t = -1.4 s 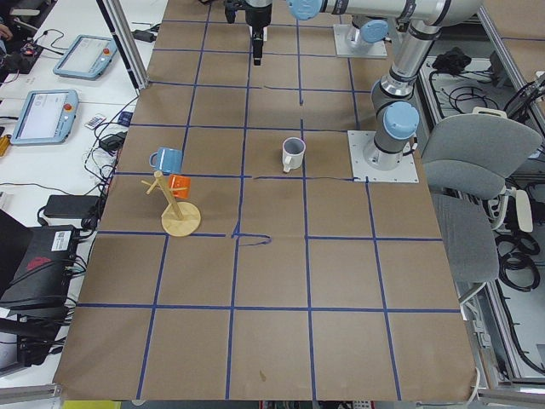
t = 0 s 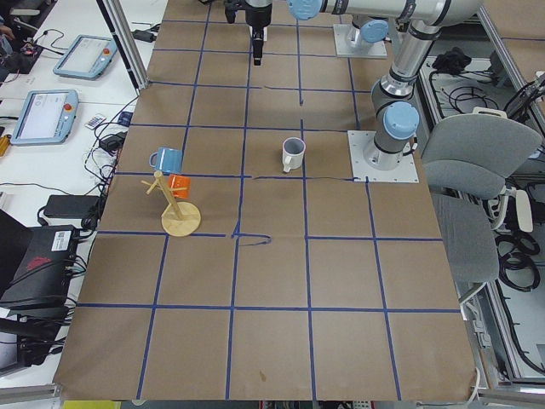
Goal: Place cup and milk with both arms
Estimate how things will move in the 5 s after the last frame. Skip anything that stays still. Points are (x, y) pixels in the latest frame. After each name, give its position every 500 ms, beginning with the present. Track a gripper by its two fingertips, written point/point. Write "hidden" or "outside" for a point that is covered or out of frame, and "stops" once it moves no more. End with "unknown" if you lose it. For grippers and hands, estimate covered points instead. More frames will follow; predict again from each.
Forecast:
right gripper: (257, 66)/(257, 62) (257, 66)/(257, 62) (257, 66)/(257, 62) (257, 66)/(257, 62) (258, 66)/(258, 62) (264, 78)/(264, 74) (270, 90)/(269, 85) (276, 104)/(276, 99) (285, 128)/(285, 122) (292, 145)/(292, 139) (295, 149)/(295, 144)

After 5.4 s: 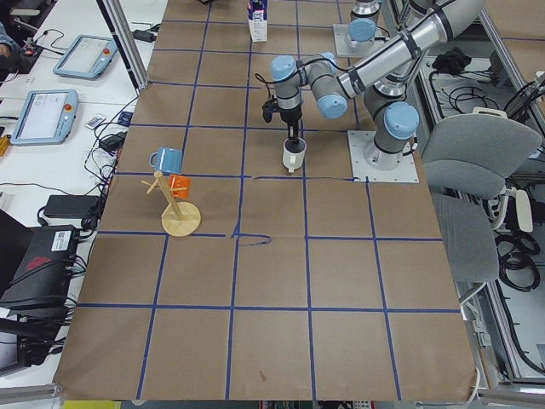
white mug: (294, 154) (282, 141) (269, 126) (253, 104) (238, 83) (230, 78) (228, 76) stops
blue and white milk carton: (258, 20) (255, 18) (252, 16) hidden hidden hidden (248, 25) (245, 28) (237, 37) (230, 45) (229, 49)
right gripper: (294, 146)/(294, 142) (282, 133)/(282, 129) (270, 117)/(270, 114) (254, 95)/(254, 92) (238, 73)/(238, 71) (230, 70)/(230, 67) (230, 68)/(230, 64) (228, 66)/(228, 61) (234, 67)/(234, 62) (242, 69)/(242, 64) (251, 72)/(251, 67)

